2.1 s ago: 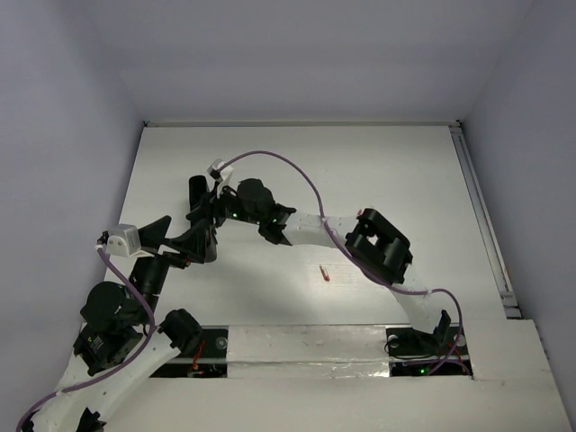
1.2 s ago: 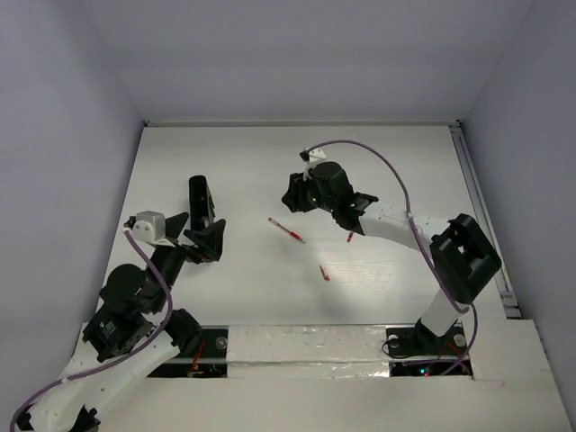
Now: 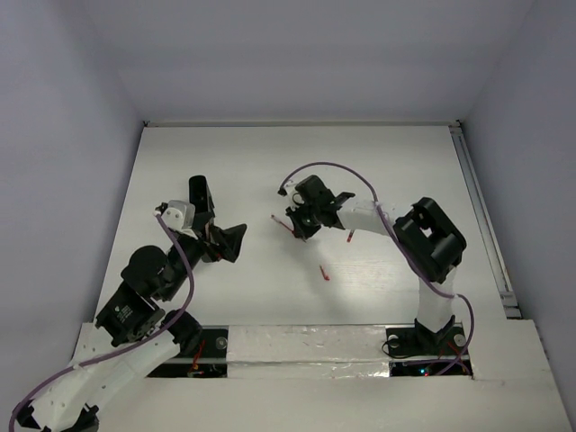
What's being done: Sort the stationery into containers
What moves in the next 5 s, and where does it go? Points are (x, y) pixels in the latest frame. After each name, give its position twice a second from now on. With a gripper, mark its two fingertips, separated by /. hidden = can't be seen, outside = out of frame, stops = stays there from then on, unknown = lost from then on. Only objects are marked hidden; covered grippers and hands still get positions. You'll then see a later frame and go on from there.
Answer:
red pen with clear barrel: (289, 229) (287, 230) (283, 234) (282, 238) (276, 234) (266, 229) (240, 221) (239, 210) (243, 210) stops
tiny red pen end plug: (273, 216) (266, 218) (259, 219) hidden hidden hidden hidden hidden hidden hidden hidden
robot's left gripper: (212, 213)/(245, 224) (241, 218)/(269, 231) (252, 220)/(274, 228) (266, 222)/(278, 228) (274, 224)/(276, 225) (258, 218)/(260, 218) (232, 215)/(234, 215) (224, 204)/(225, 204) (226, 206)/(227, 206) stops
robot's right gripper: (297, 234)/(297, 234) (291, 230)/(291, 230) (296, 240)/(296, 240) (292, 243)/(292, 243) (290, 241)/(290, 241) (284, 231)/(285, 225) (277, 221)/(285, 212) (261, 219)/(263, 215) (255, 216)/(250, 211) (251, 215)/(249, 214) (250, 214)/(247, 211)

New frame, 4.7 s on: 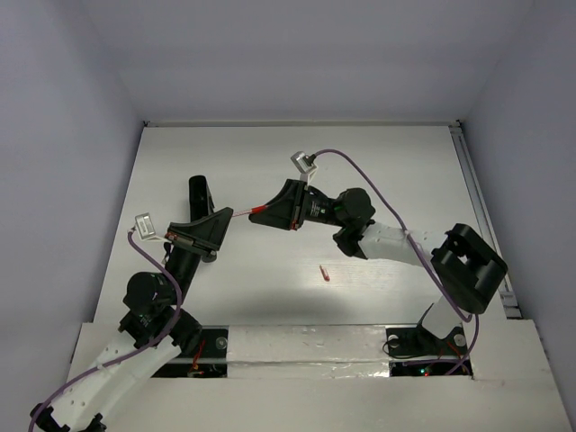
red pen with clear barrel: (246, 212) (247, 213) (248, 214) (271, 236) (283, 248) (285, 246) (287, 248) (287, 246) (286, 242) (280, 241) (270, 238)
tiny red pen end plug: hidden hidden hidden (307, 258) hidden hidden (323, 252) stops
robot's left gripper: (229, 207)/(230, 207) (230, 208)/(230, 208) (229, 212)/(232, 212) (226, 221)/(240, 228) (253, 236)/(269, 245) (253, 236)/(267, 243) (257, 241)/(269, 247) (274, 251)/(280, 256) (280, 254)/(283, 257) (280, 254)/(281, 255) (269, 243)/(270, 243)
robot's right gripper: (250, 215)/(249, 214) (249, 213)/(247, 211) (250, 211)/(250, 211) (273, 234)/(273, 233) (285, 246)/(285, 245) (288, 243)/(288, 243) (290, 244)/(290, 244) (288, 247)/(288, 247) (282, 244)/(282, 244) (278, 242)/(277, 237) (291, 235)/(297, 225)

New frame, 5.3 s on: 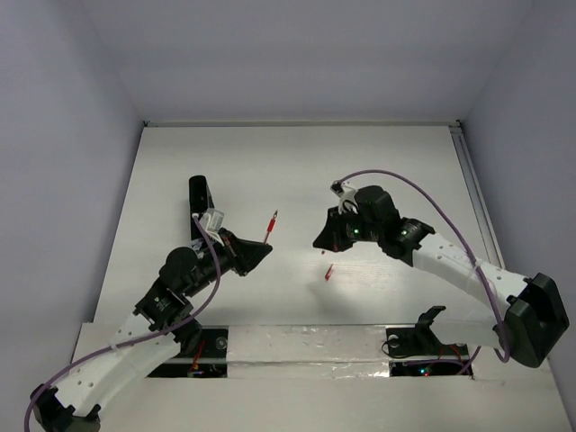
red pen cap: (329, 273) (329, 273) (329, 271) (328, 267) (328, 265) (328, 265) (328, 265) (329, 265) (328, 264) (302, 226) (280, 199)
robot's right gripper: (312, 244)/(312, 244) (325, 259)/(331, 259) (331, 277)/(331, 277) (320, 270)/(320, 270) (311, 249)/(311, 249) (316, 253)/(324, 250) (319, 261)/(326, 258) (322, 263)/(328, 260) (324, 262)/(325, 261) (297, 212)/(299, 212) (279, 186)/(280, 186)

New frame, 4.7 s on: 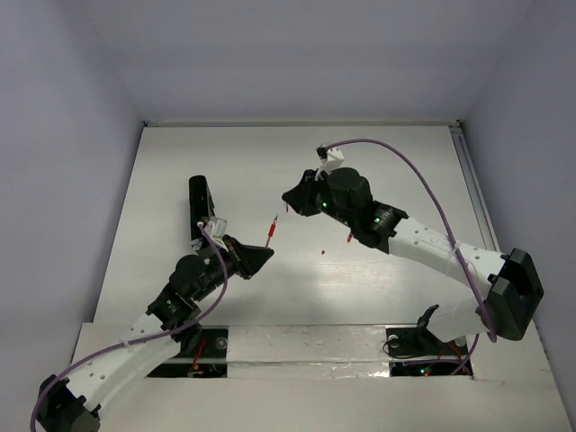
red pen with clear barrel: (268, 240) (268, 239) (267, 233) (266, 229) stops
red pen cap: (286, 203) (276, 196) (275, 197) (274, 199) (275, 202) (275, 199) (275, 198) stops
robot's left gripper: (271, 249)/(272, 249) (270, 248)/(271, 248) (269, 241)/(270, 241) stops
robot's right gripper: (286, 193)/(287, 193) (277, 186)/(279, 186) (276, 188)/(277, 188) (274, 190)/(275, 190) (275, 192)/(276, 192) (276, 189)/(277, 189) (276, 189)/(277, 189) (276, 187)/(277, 187) stops

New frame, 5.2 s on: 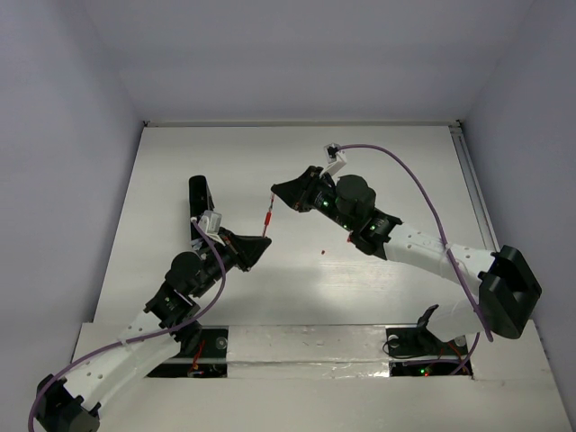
red pen with clear barrel: (265, 228) (265, 228) (265, 228) (264, 228) (264, 226) (264, 225) (264, 224) (266, 231) (266, 234) (267, 241) (264, 238)
red pen cap: (274, 194) (273, 195) (271, 198) (271, 199) (269, 199) (268, 198) (267, 199) (268, 206) (263, 211) (258, 221) (253, 220)
robot's right gripper: (274, 185)/(275, 185) (274, 185)/(275, 185) (272, 188)/(273, 188) (272, 190)/(273, 190) (267, 195)/(268, 195) (268, 194)/(269, 194) (267, 196)/(268, 196) (271, 206)/(272, 206) (260, 206)/(261, 206) (257, 227)/(257, 227) (257, 228)/(258, 228)

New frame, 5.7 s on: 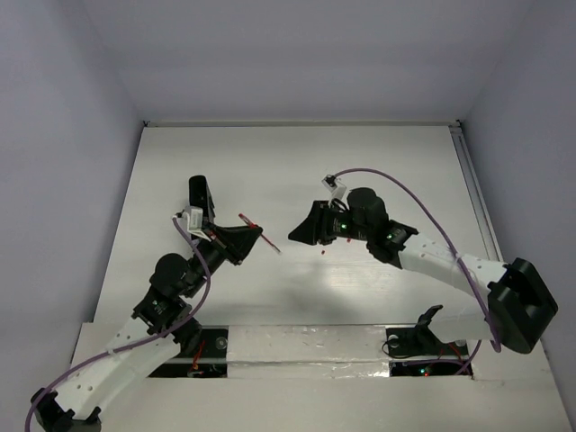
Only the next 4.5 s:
robot's right gripper: (289, 236)/(294, 235) (323, 255)/(325, 255) (326, 252)/(333, 250) (322, 251)/(328, 248) (321, 250)/(324, 248) (319, 252)/(325, 248) (314, 252)/(318, 249) (312, 251)/(315, 250) (309, 258)/(310, 258) (295, 286)/(296, 286)

